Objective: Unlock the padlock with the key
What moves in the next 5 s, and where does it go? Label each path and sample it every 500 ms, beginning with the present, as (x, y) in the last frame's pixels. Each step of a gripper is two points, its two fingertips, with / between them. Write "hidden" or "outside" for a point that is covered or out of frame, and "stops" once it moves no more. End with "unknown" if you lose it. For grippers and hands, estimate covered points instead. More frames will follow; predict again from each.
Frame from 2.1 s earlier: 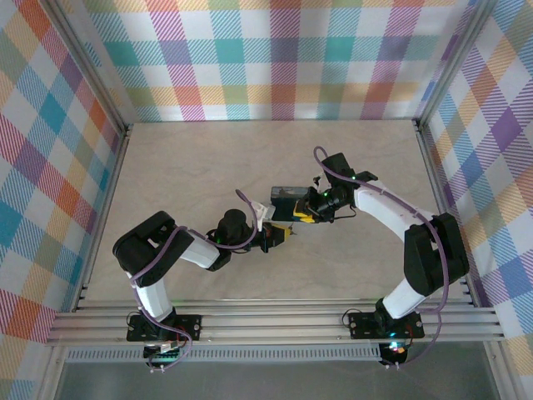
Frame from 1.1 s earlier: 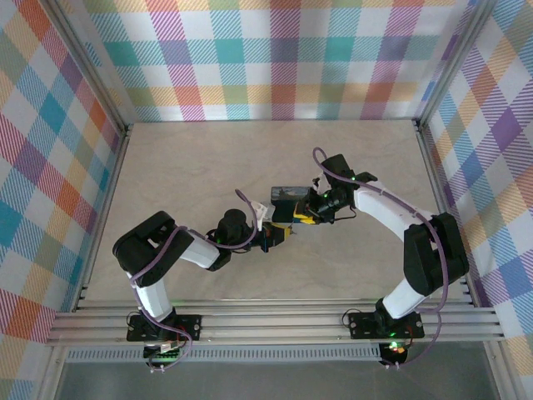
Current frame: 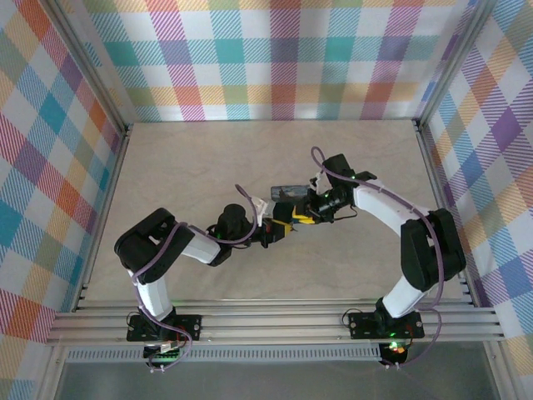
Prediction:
Starry Night tin box: (296, 205) (297, 203) (290, 202) (288, 201) (286, 200) stops
small blue padlock: (292, 225) (292, 226) (283, 230) (283, 229) (280, 228) stops
small silver key: (294, 230) (294, 232) (282, 237) (282, 236) stops
robot's left gripper: (289, 226)/(289, 226) (290, 228)/(290, 228) (281, 236)/(281, 236) (280, 236)/(280, 236) (280, 236)/(280, 236) (281, 236)/(281, 236) (280, 236)/(280, 236) (277, 235)/(277, 235) (269, 235)/(275, 239) (266, 234)/(272, 234) (272, 231)/(276, 231)
robot's right gripper: (295, 217)/(298, 219) (294, 219)/(297, 221) (285, 224)/(290, 227) (284, 225)/(294, 231) (285, 231)/(296, 239) (278, 225)/(289, 232) (273, 222)/(285, 229) (276, 223)/(282, 226) stops

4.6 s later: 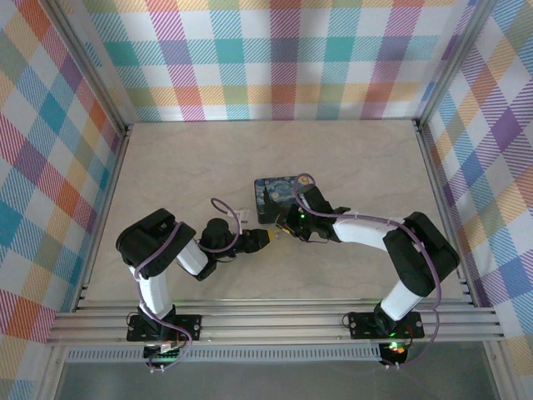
Starry Night tin box: (283, 199) (284, 199) (284, 199) (283, 203) (282, 204) (281, 200) (281, 201) (280, 203) (279, 205) (280, 208) (272, 210)
robot's left gripper: (267, 234)/(273, 234) (273, 232)/(277, 231) (279, 229)/(279, 229) (281, 233)/(281, 233) (275, 236)/(275, 236) (273, 230)/(273, 230) (272, 233)/(272, 233) (268, 231)/(268, 231) (269, 233)/(269, 233) (269, 236)/(269, 236) (246, 234)/(246, 234)
robot's right gripper: (279, 222)/(282, 225) (279, 222)/(282, 225) (279, 222)/(282, 225) (282, 226)/(285, 229) (281, 226)/(293, 234) (282, 228)/(292, 237) (276, 219)/(285, 229) (281, 223)/(291, 234) (280, 221)/(289, 231) (288, 221)/(297, 232) (301, 219)/(313, 228)

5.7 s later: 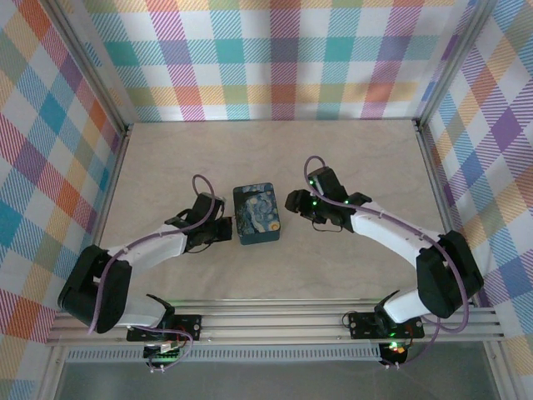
small blue padlock: hidden hidden hidden hidden hidden (226, 198) (247, 237) (259, 267) (261, 274) stops
small silver key: hidden hidden hidden hidden hidden hidden (242, 248) hidden (252, 282) stops
robot's left gripper: (227, 229)/(227, 229) (227, 229)/(227, 229) (228, 225)/(228, 225) (229, 221)/(229, 221) (228, 218)/(228, 218) (222, 207)/(222, 207) (240, 243)/(240, 243) (253, 277)/(255, 278) (225, 246)/(252, 256) (170, 201)/(201, 195) (155, 208)/(184, 201)
robot's right gripper: (289, 204)/(302, 210) (287, 210)/(300, 215) (288, 212)/(300, 217) (288, 212)/(300, 218) (290, 213)/(302, 219) (295, 215)/(306, 219) (288, 238)/(298, 239) (293, 250)/(303, 252) (297, 235)/(318, 237) (332, 190)/(361, 195) (353, 194)/(382, 196)

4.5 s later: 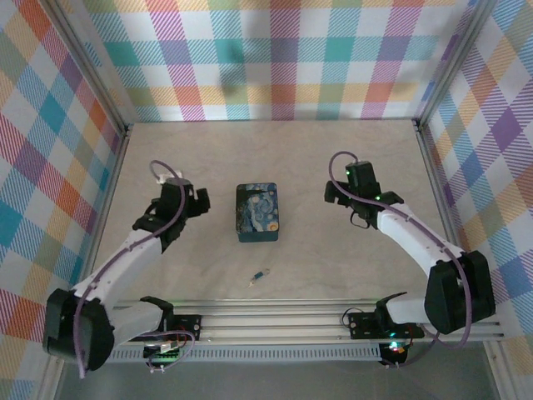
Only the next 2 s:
robot's left gripper: (169, 201)/(200, 194) (155, 209)/(184, 201) (161, 204)/(190, 199) (165, 197)/(193, 193) (165, 199)/(193, 195)
robot's right gripper: (332, 190)/(362, 194) (353, 193)/(382, 196) (353, 196)/(382, 196) (355, 191)/(383, 192) (355, 191)/(383, 192)

